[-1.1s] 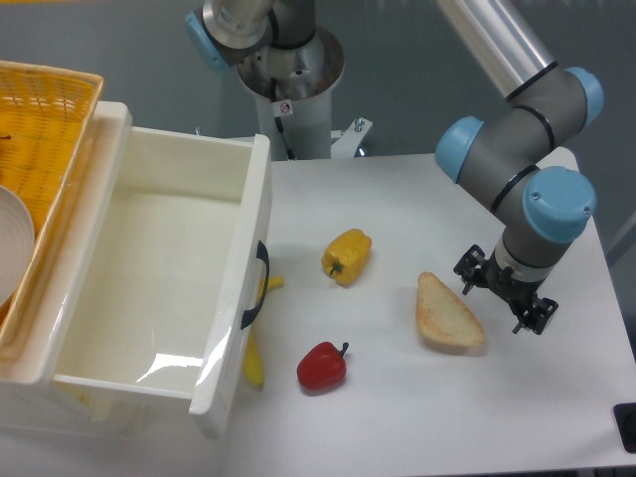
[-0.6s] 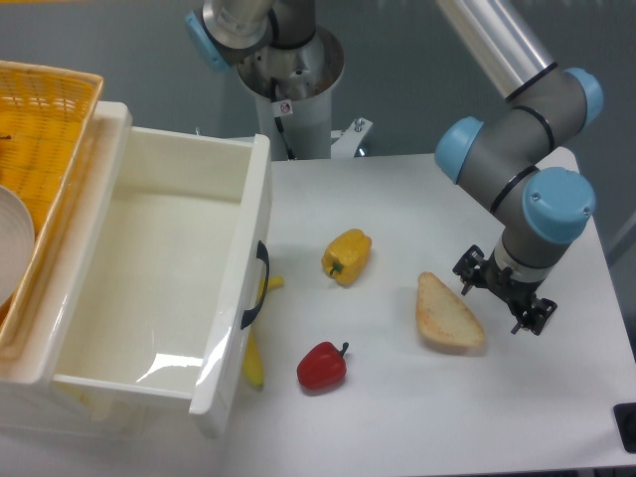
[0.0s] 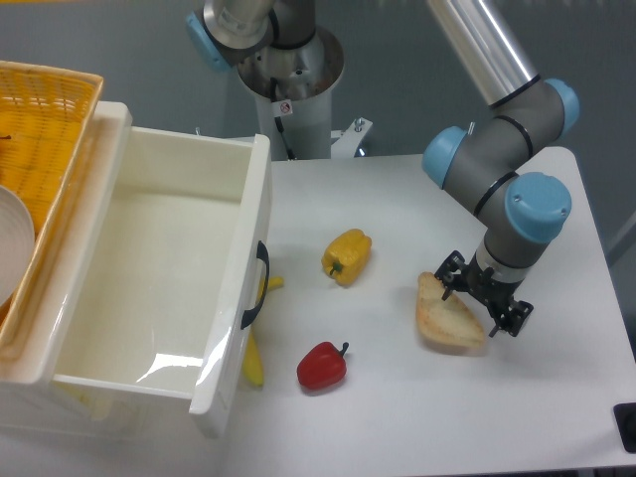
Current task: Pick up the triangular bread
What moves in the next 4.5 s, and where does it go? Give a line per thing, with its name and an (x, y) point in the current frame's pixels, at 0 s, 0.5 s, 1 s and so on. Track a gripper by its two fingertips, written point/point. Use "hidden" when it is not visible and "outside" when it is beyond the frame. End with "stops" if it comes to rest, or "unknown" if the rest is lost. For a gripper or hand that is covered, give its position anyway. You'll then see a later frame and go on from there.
triangular bread slice: (447, 318) (447, 318) (447, 318) (443, 310) (448, 319) (447, 319) (448, 319) (451, 320) (463, 326) (481, 338)
black robot gripper: (443, 298)/(491, 336) (438, 298)/(486, 334) (416, 270)/(463, 302) (401, 268)/(450, 294) (426, 279)/(478, 302) (434, 294)/(488, 312) (432, 305)/(483, 315) (439, 310)/(480, 315) (457, 320)/(480, 321) (479, 329)/(493, 330)

